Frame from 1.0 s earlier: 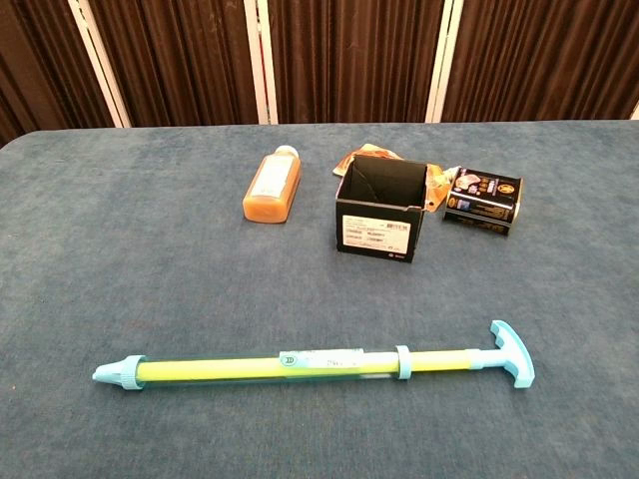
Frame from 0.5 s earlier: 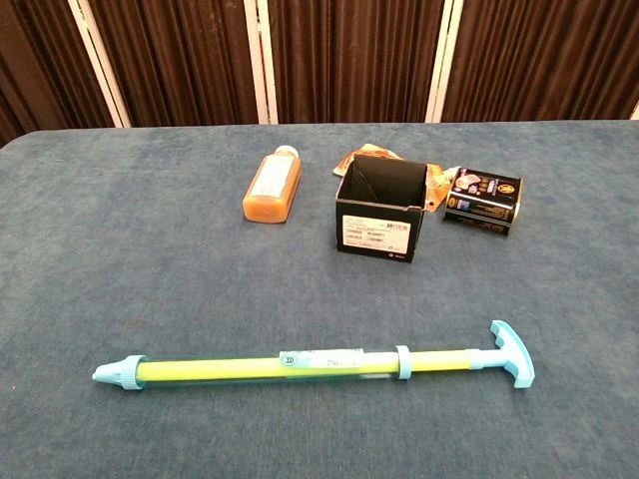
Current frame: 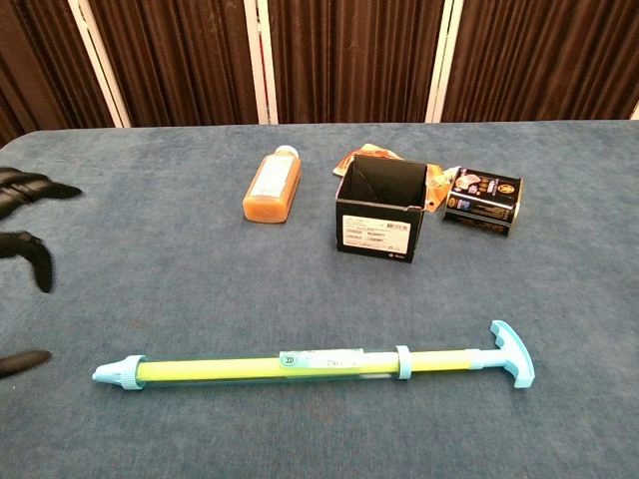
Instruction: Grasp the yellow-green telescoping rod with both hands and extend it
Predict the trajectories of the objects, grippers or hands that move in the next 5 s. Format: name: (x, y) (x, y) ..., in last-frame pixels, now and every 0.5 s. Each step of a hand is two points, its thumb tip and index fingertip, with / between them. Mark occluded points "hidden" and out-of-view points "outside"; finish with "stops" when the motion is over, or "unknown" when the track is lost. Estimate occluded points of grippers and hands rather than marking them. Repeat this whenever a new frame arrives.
yellow-green telescoping rod with blue handle: (313, 365) (313, 365) (313, 365) (313, 364) (295, 338) (324, 399) (360, 440) (366, 446) (375, 444) (367, 412) (342, 377)
left robot hand: (49, 355)/(46, 290) (154, 408)/(162, 338) (172, 392)/(171, 346) (171, 390)/(161, 354) (179, 398)/(160, 362) (189, 453)/(174, 408) (205, 477)/(197, 439) (203, 477)/(196, 440) (197, 476)/(190, 434) (176, 466)/(163, 416) (121, 451)/(109, 397)
right robot hand: outside outside outside outside outside (637, 399)/(600, 309) (612, 453)/(549, 359) (585, 477)/(526, 419) (569, 467)/(555, 421) (568, 425)/(575, 370) (584, 366)/(594, 314)

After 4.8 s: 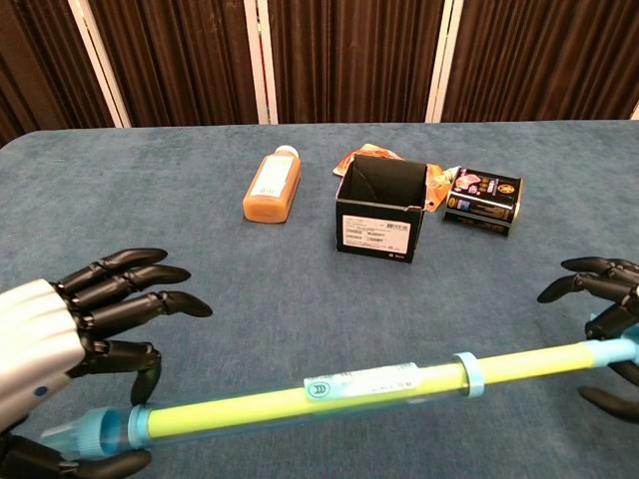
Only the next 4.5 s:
yellow-green telescoping rod with blue handle: (353, 391) (324, 356) (321, 326) (325, 301) (330, 285) (325, 301) (311, 326) stops
left robot hand: (150, 456)/(137, 403) (78, 443)/(67, 388) (40, 431)/(29, 374) (15, 419)/(11, 361) (5, 410)/(1, 353) (20, 402)/(15, 352) (24, 375)/(21, 331) (6, 339)/(0, 294) outside outside
right robot hand: (579, 390)/(589, 337) (591, 329)/(602, 279) (602, 281)/(616, 235) (605, 243)/(620, 200) (607, 216)/(624, 177) (609, 236)/(631, 198) (612, 294)/(637, 253) (620, 330)/(637, 280) (637, 299)/(637, 244) outside

